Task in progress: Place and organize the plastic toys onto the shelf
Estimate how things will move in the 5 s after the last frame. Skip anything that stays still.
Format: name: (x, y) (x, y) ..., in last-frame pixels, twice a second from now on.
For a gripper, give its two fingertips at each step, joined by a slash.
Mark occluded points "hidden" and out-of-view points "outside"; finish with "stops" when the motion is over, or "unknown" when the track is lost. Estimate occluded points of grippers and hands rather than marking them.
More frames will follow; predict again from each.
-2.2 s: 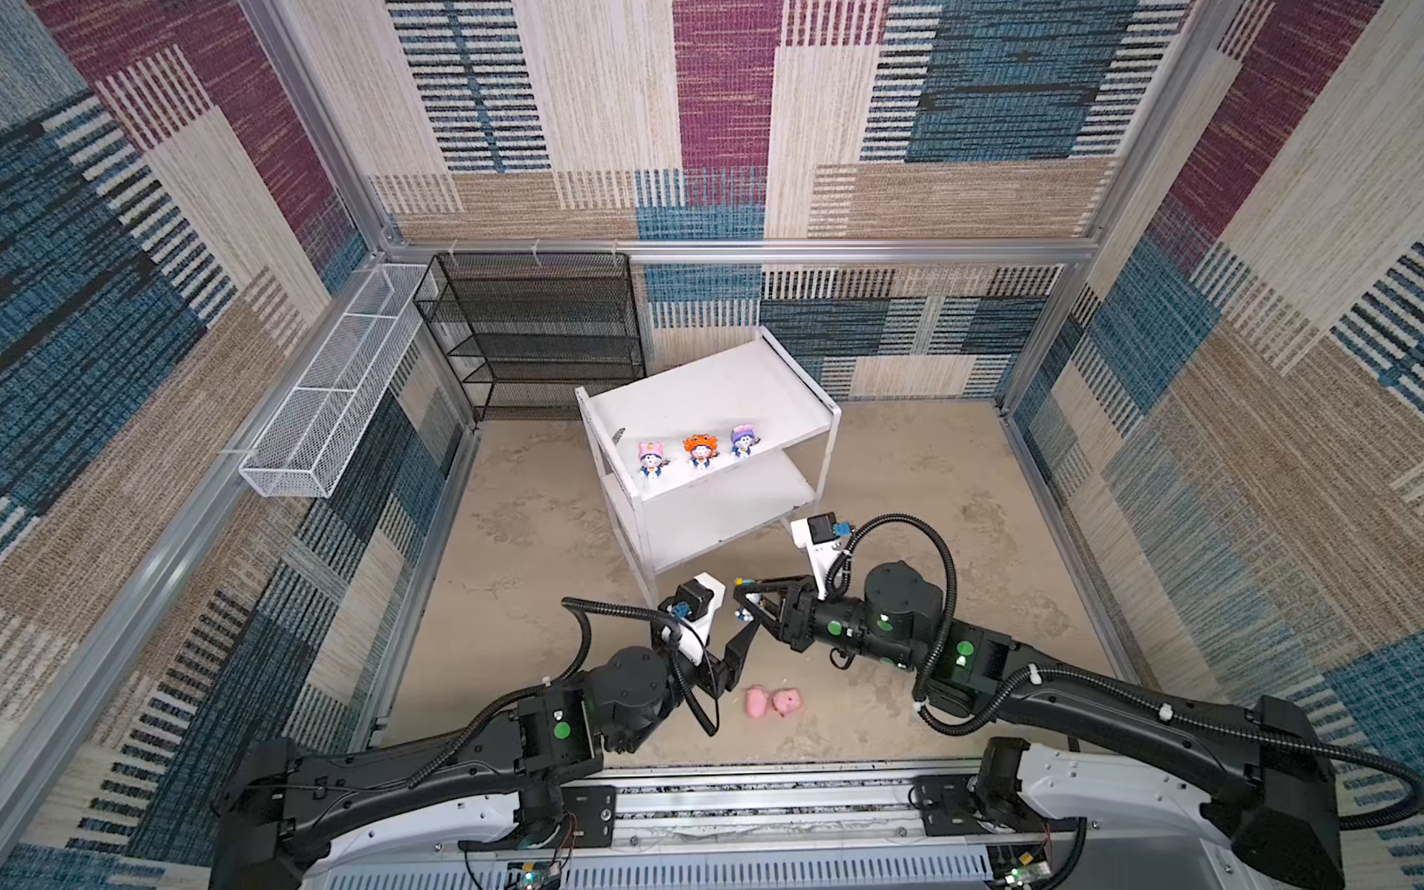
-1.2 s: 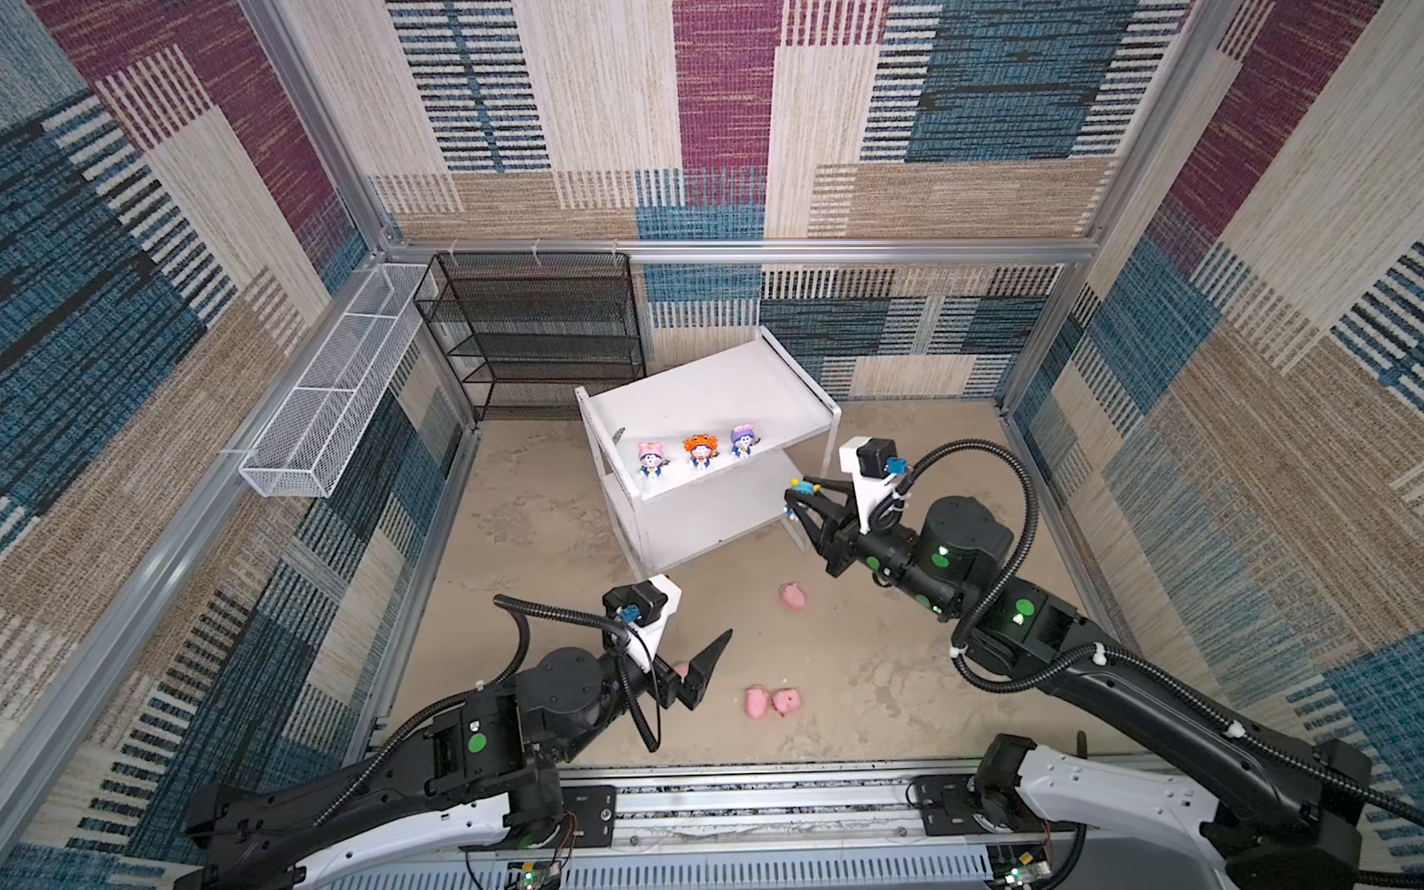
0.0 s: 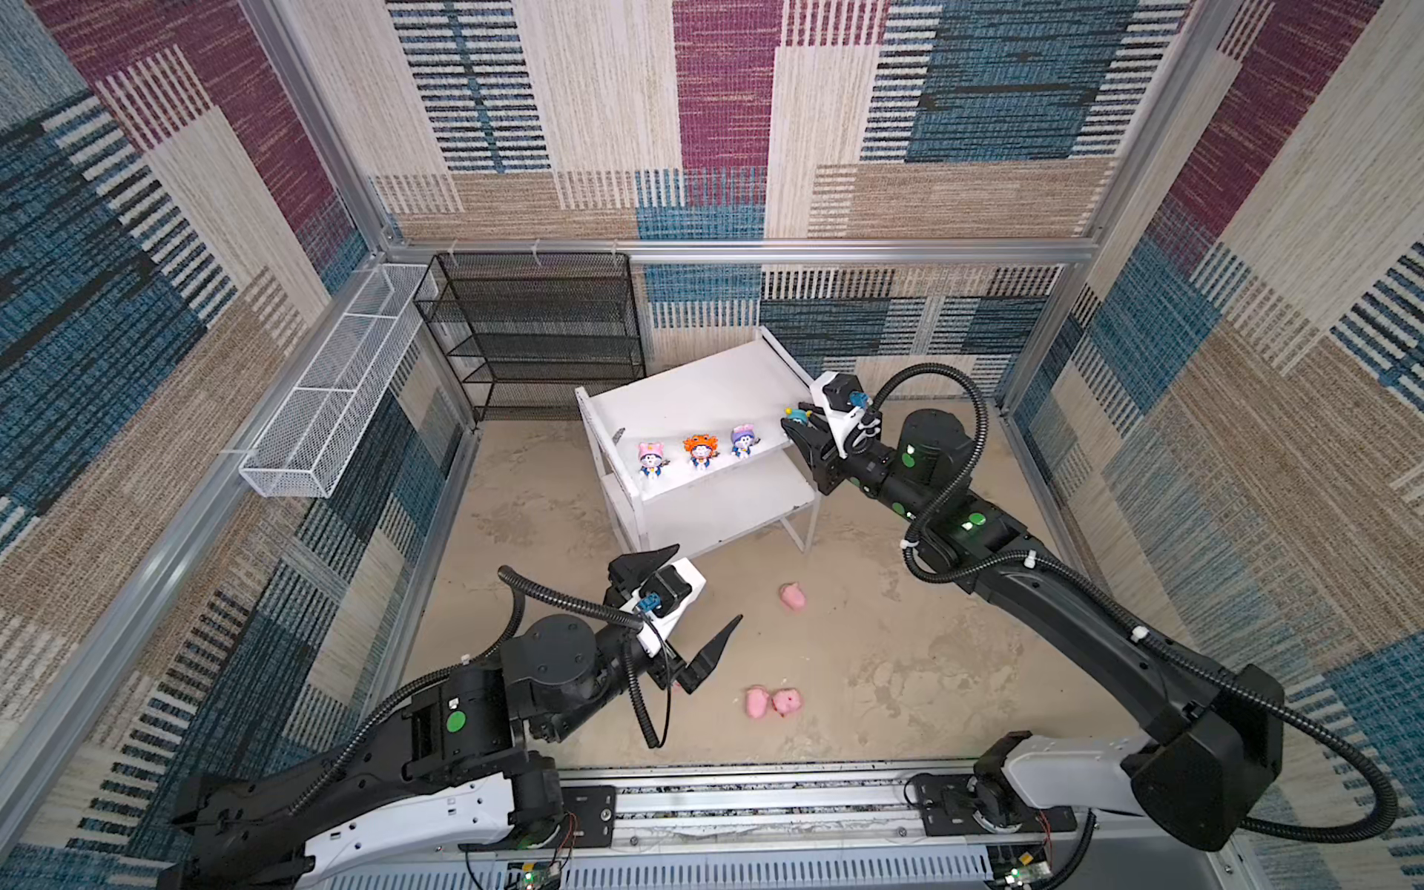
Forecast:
pink toy pig: (792, 596) (792, 596) (792, 596) (792, 596) (792, 596) (792, 596) (792, 596) (785, 599) (755, 614) (740, 622) (736, 630)
robot's left gripper: (681, 550)/(739, 616) (680, 553)/(738, 619) (675, 556)/(733, 622) (674, 557)/(731, 622) (676, 560)/(733, 626) (681, 606)/(732, 664) (686, 637)/(737, 686) (677, 632)/(729, 680) stops
robot's right gripper: (783, 421)/(798, 408) (775, 420)/(789, 407) (768, 419)/(781, 406) (762, 420)/(785, 397) (788, 415)/(829, 378) (818, 580)/(857, 539) (808, 622)/(846, 609) (811, 588)/(846, 584) (761, 615)/(791, 599) (749, 598)/(778, 582) (759, 631)/(786, 611)

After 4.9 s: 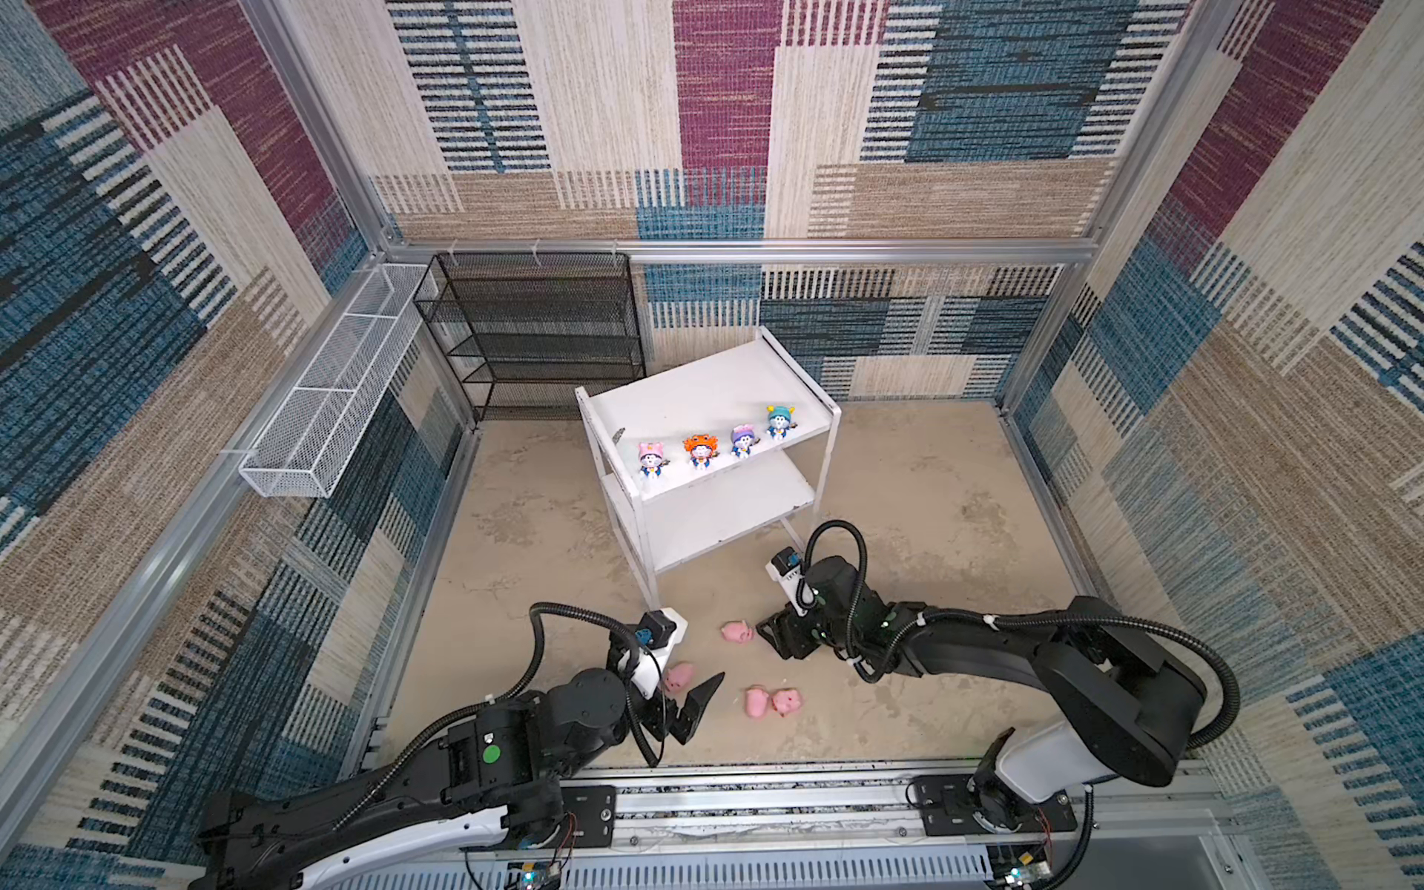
pink toy pig: (736, 630) (736, 630) (734, 632) (726, 638) (727, 638) (725, 630) (713, 576) (690, 546) (675, 539) (663, 543) (663, 543)
robot's left gripper: (669, 627)/(722, 675) (667, 632)/(719, 681) (663, 635)/(715, 684) (659, 635)/(711, 684) (646, 634)/(700, 680) (639, 633)/(693, 677) (629, 631)/(684, 674) (620, 628)/(678, 670) stops
robot's right gripper: (758, 629)/(786, 610) (747, 647)/(769, 619) (734, 647)/(747, 622) (733, 640)/(739, 626) (729, 654)/(743, 622) (729, 638)/(734, 624) (718, 579)/(725, 566) (698, 540)/(708, 531) (668, 543)/(680, 536) (658, 544)/(676, 534) (667, 544)/(697, 528)

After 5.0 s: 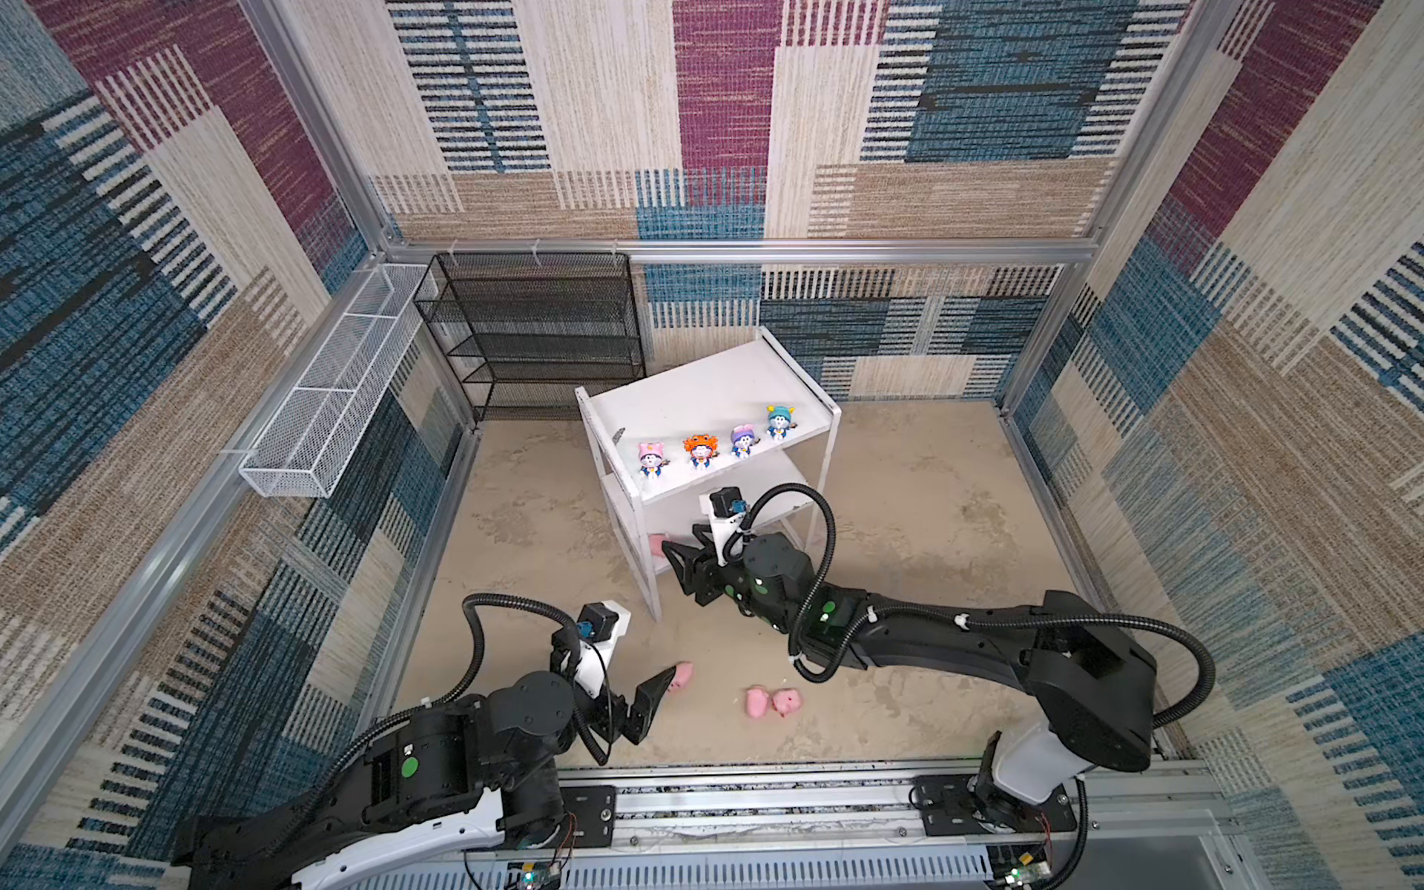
pink toy pig: (785, 701) (785, 701) (785, 701) (781, 696) (774, 690) (773, 689) (768, 685) (765, 683) (765, 683) (763, 683) (756, 674)
robot's right gripper: (664, 544)/(693, 528) (742, 618)/(774, 598) (791, 701)/(825, 692) (783, 698)/(823, 692) (752, 640)/(790, 632) (781, 675)/(797, 667) (774, 677)/(787, 670) (770, 637)/(784, 632) (761, 694)/(778, 672) (758, 699)/(771, 680) (755, 684)/(762, 674)

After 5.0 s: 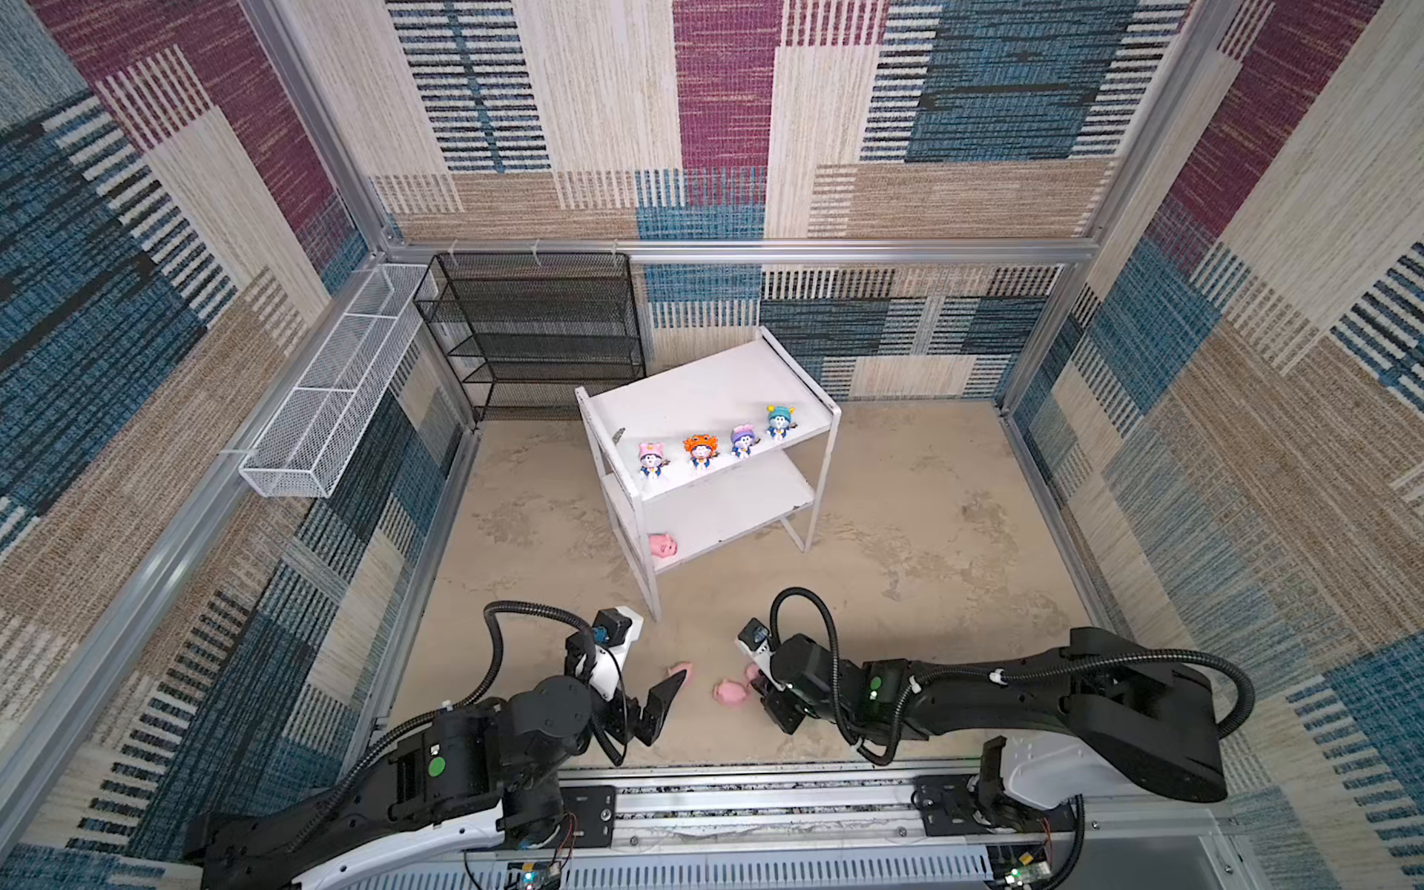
pink toy pig: (756, 674) (756, 686) (756, 703) (755, 699) (753, 696) (756, 692) (769, 688) (774, 688) hidden hidden (758, 697)
robot's right gripper: (755, 684)/(762, 674) (757, 670)/(761, 666) (762, 701)/(766, 697) (777, 679)/(792, 670) (746, 702)/(752, 693) (760, 694)/(768, 687) (779, 690)/(787, 684) (776, 686)/(784, 679) (757, 689)/(764, 682) (750, 700)/(756, 692) (757, 726)/(777, 708)

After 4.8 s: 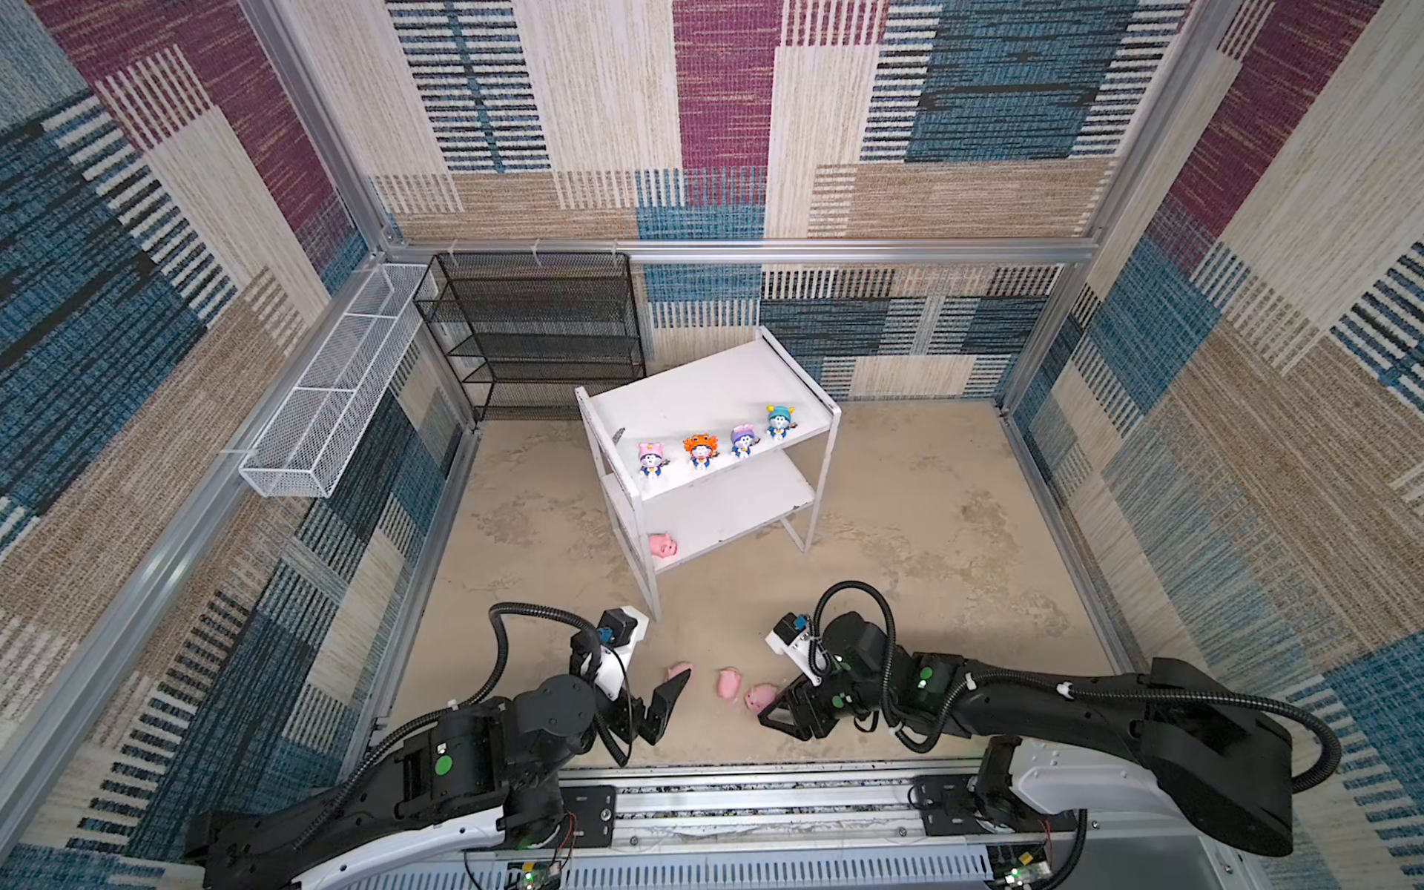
pink toy pig: (761, 699) (753, 695) (746, 692) (743, 685) (747, 674) (745, 663) (739, 607) (723, 547) (706, 522) stops
robot's right gripper: (760, 721)/(776, 705) (746, 726)/(770, 707) (727, 703)/(755, 683) (730, 700)/(757, 678) (745, 690)/(764, 674) (741, 683)/(755, 671) (729, 627)/(743, 616) (718, 552)/(731, 539) (699, 532)/(712, 519) stops

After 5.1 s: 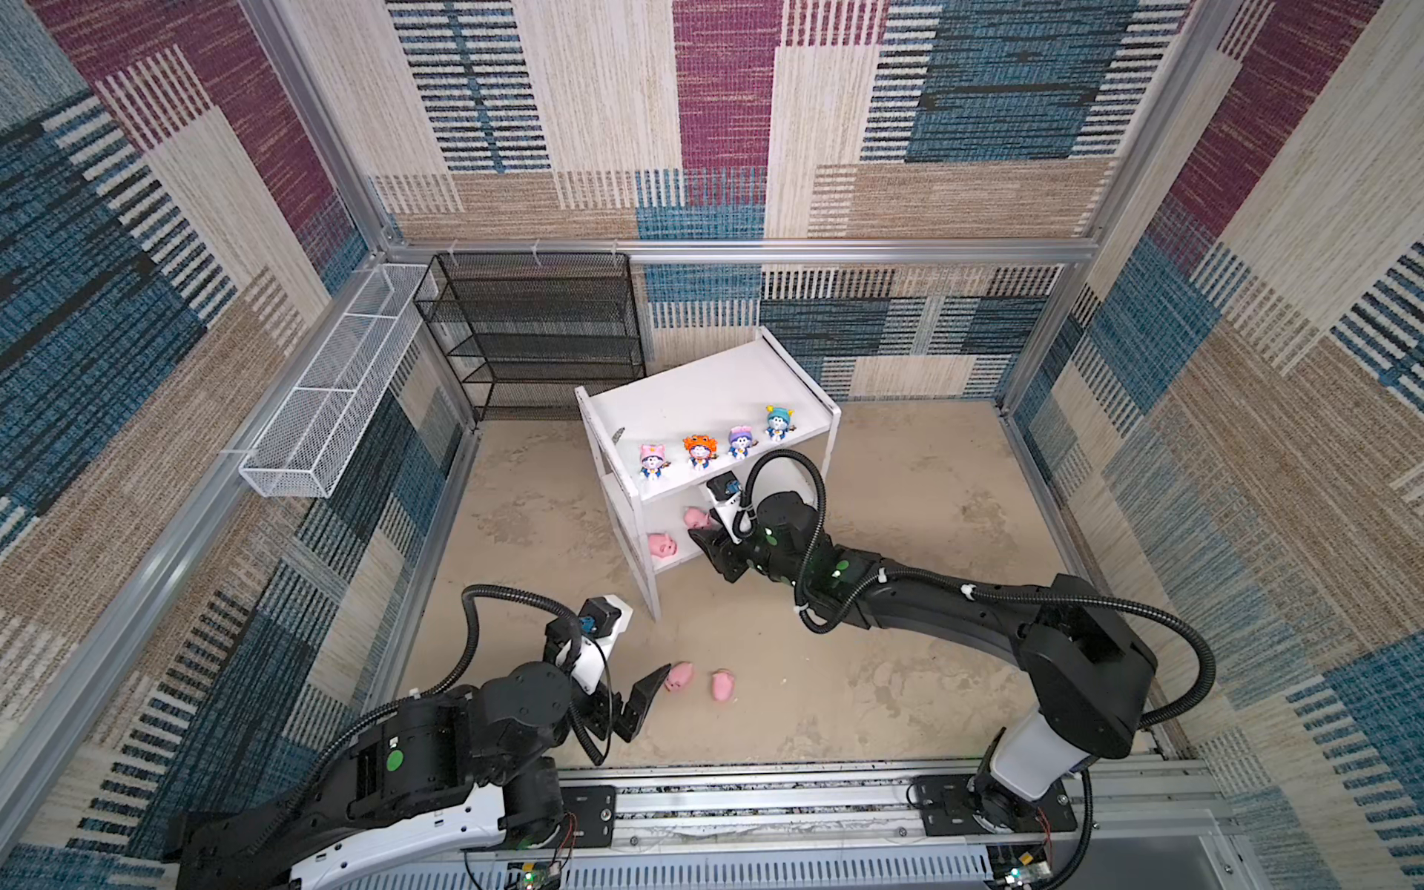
pink toy pig: (721, 685) (721, 685) hidden hidden hidden (783, 634) (783, 634) (778, 637) (769, 643) (759, 648) (754, 651)
robot's right gripper: (691, 531)/(711, 513) (710, 547)/(739, 522) (716, 654)/(759, 617) (706, 698)/(749, 659) (734, 676)/(786, 651) (791, 653)/(847, 644) (836, 631)/(891, 639) (801, 629)/(833, 626) (777, 612)/(804, 604) (744, 654)/(767, 634) (759, 654)/(791, 632)

